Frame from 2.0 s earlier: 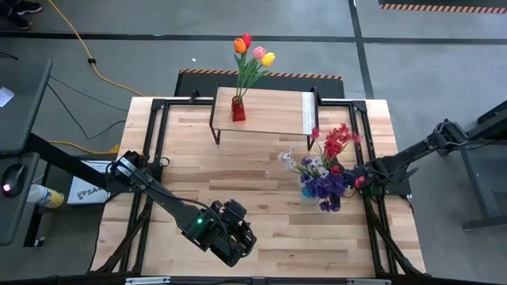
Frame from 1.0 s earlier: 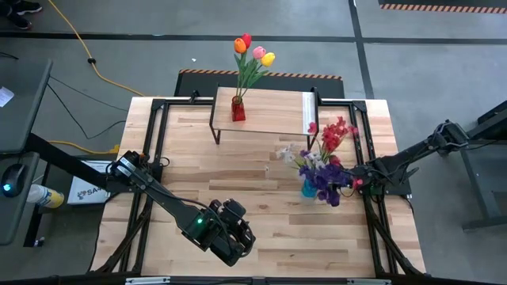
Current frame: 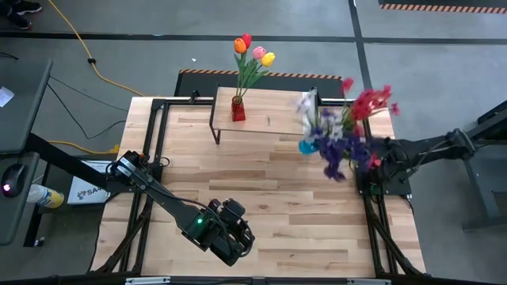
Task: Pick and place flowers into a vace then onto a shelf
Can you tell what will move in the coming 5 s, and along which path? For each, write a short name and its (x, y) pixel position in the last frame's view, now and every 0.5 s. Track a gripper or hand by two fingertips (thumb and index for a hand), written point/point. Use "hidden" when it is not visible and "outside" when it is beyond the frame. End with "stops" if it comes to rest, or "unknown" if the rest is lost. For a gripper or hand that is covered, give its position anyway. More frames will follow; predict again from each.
blue glass vase: (311, 145) (305, 121) (299, 113) (295, 114) stops
purple, red and white flower bouquet: (343, 131) (328, 100) (317, 84) (311, 81) (306, 76) stops
robot's left gripper: (241, 216)/(248, 222) (241, 216)/(248, 222) (241, 215)/(248, 222) (242, 215)/(248, 222) (242, 215)/(248, 222) (242, 215)/(248, 222) (241, 215)/(248, 221) (235, 211)/(242, 217) (226, 207)/(232, 213) (224, 194)/(228, 199) (209, 167)/(212, 170)
robot's right gripper: (311, 145)/(313, 138) (304, 112)/(307, 107) (296, 105)/(300, 100) (293, 107)/(296, 101) (292, 107)/(297, 100) (292, 109)/(298, 98) (298, 109)/(305, 97) (316, 117)/(321, 105) (326, 126)/(326, 123) (336, 133)/(336, 133) (340, 137)/(340, 137)

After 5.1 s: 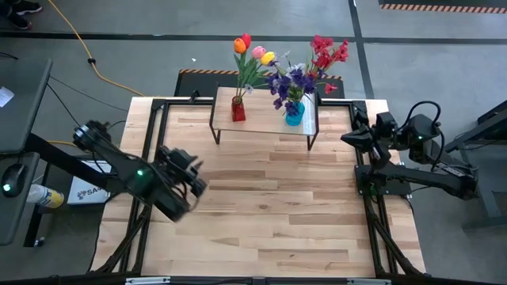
robot's left gripper: (200, 159)/(205, 163) (186, 151)/(188, 153) (177, 150)/(179, 152) (172, 144)/(175, 147) (185, 152)/(187, 155) (195, 164)/(196, 168) (197, 160)/(199, 164) (200, 149)/(202, 152) (197, 146)/(198, 150) (197, 148)/(198, 152) (198, 151)/(199, 156)
robot's right gripper: (340, 138)/(340, 138) (348, 134)/(348, 134) (357, 139)/(357, 139) (358, 145)/(358, 145) (350, 144)/(350, 144) (340, 150)/(340, 150) (340, 150)/(340, 150) (340, 149)/(340, 149) (341, 147)/(341, 147) (332, 150)/(332, 150) (327, 152)/(327, 152)

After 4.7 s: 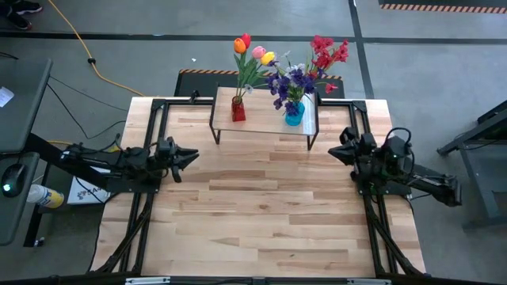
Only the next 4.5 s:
human hand: outside outside outside outside outside outside outside (2, 183)/(12, 183) (5, 172)/(20, 173) (6, 173)/(21, 174)
robot's right gripper: (329, 151)/(329, 151) (326, 152)/(326, 152) (323, 145)/(323, 145) stops

